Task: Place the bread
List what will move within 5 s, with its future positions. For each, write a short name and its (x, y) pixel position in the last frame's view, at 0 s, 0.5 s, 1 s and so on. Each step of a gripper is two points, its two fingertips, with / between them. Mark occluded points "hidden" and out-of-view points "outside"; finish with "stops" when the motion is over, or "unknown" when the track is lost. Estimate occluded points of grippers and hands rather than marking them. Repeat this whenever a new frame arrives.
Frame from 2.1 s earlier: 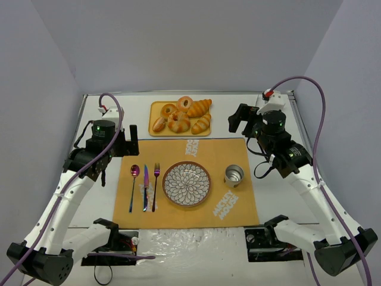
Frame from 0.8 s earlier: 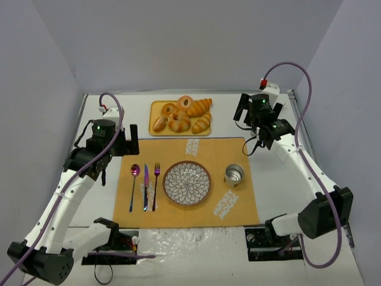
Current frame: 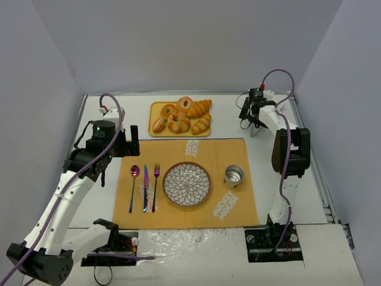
metal tongs: (263, 116) (263, 116) (264, 116) (265, 116) (264, 117) (263, 118) (263, 109) (247, 119) (226, 127) (217, 131) (211, 135)
right gripper: (241, 118)/(266, 127) (244, 118)/(268, 128) (247, 119)/(271, 129) (251, 116)/(274, 127) (252, 118)/(271, 127) (253, 121)/(268, 128) (253, 113)/(267, 119) (241, 125)/(255, 128) (224, 133)/(237, 130) (217, 138)/(228, 134) (209, 142)/(220, 137)

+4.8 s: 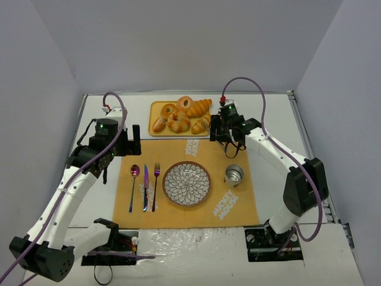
small striped croissant: (201, 124) (201, 124) (201, 125) (201, 125) (201, 125) (201, 125) (201, 125) (201, 125) (201, 119) (196, 119) (182, 151)
metal tongs: (214, 133) (208, 136) (207, 135) (205, 133) (205, 132) (206, 131) (205, 129) (206, 128) (208, 126) (209, 129) (200, 160)
right gripper: (213, 140)/(223, 135) (206, 144)/(217, 139) (204, 141)/(216, 136) (203, 139)/(215, 134) (202, 138)/(214, 134) (203, 137)/(215, 133) (202, 136)/(214, 132) (203, 136)/(213, 133) (206, 133)/(216, 130) (207, 135)/(217, 130) (201, 166)/(208, 158)

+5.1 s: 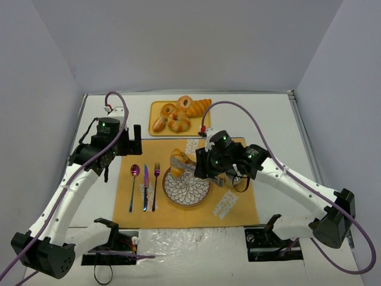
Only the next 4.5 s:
small striped croissant: (178, 163) (178, 181) stops
metal tongs: (197, 171) (196, 187) (194, 188) (194, 186) (199, 173) (233, 128) (258, 119) (263, 124) stops
right gripper: (198, 177)/(204, 167) (198, 194)/(202, 184) (196, 197)/(200, 184) (195, 194)/(200, 182) (200, 181)/(206, 170) (230, 134)/(243, 131) (249, 124)/(264, 128) (252, 125)/(272, 132) (251, 126)/(274, 133) (251, 127)/(276, 134)

